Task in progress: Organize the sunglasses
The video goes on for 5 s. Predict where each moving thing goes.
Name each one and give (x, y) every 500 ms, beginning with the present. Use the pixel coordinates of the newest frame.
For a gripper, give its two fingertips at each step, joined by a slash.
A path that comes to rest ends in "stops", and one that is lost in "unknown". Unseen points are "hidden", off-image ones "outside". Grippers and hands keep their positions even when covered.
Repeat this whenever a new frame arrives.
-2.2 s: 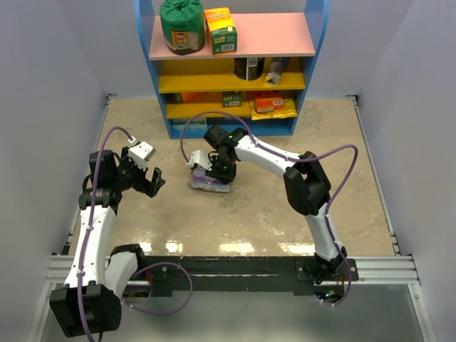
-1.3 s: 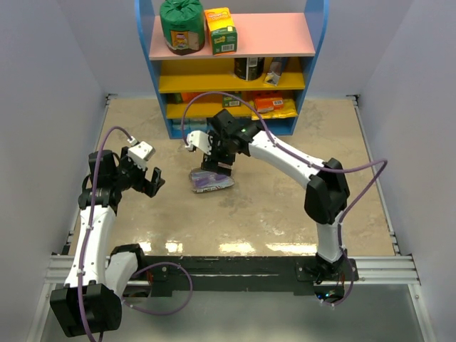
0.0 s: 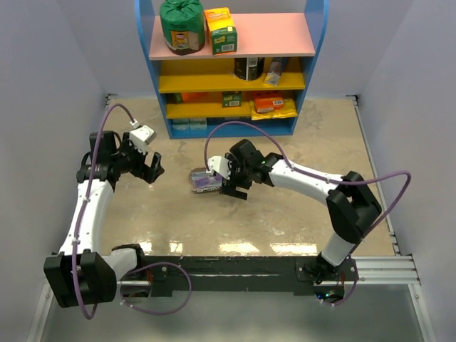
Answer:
newsprint glasses case with sunglasses: (212, 180) (211, 179) (212, 177) (214, 176) (214, 176) (215, 177) (216, 177) (216, 179) (216, 180) (220, 181) (221, 181)
robot's left gripper: (145, 156)/(164, 170) (158, 153)/(176, 167) (166, 153)/(182, 167) (181, 165)/(194, 176) (191, 173)/(196, 178) (193, 179)/(200, 185) (195, 176)/(202, 184) (197, 177)/(204, 185) (200, 178)/(207, 186) (207, 184)/(213, 192) (202, 176)/(209, 184)
robot's right gripper: (234, 194)/(237, 171) (231, 185)/(237, 164) (236, 160)/(248, 141) (238, 165)/(249, 149) (233, 169)/(242, 156) (231, 178)/(236, 165) (230, 184)/(234, 171) (228, 186)/(233, 174) (228, 188)/(233, 175) (224, 186)/(229, 172) (227, 182)/(232, 166)

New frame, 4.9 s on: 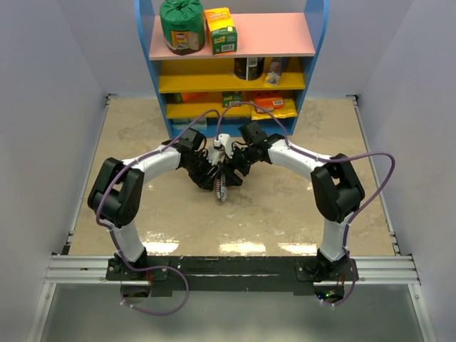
robot's left gripper: (206, 181)/(212, 189) (200, 174)/(207, 181) (201, 172)/(208, 180) (199, 173)/(206, 180) (197, 178)/(204, 184) (198, 176)/(205, 183) (200, 178)/(207, 185) (214, 193)/(217, 201) (217, 188)/(220, 197) (214, 184)/(218, 195) (169, 129)/(188, 148)
robot's right gripper: (227, 184)/(232, 169) (227, 176)/(233, 159) (224, 170)/(233, 156) (212, 171)/(221, 158) (215, 174)/(224, 159) (227, 186)/(231, 170) (231, 190)/(236, 174) (243, 161)/(254, 146) (246, 164)/(257, 149) (257, 163)/(271, 143) (299, 145)/(329, 131)

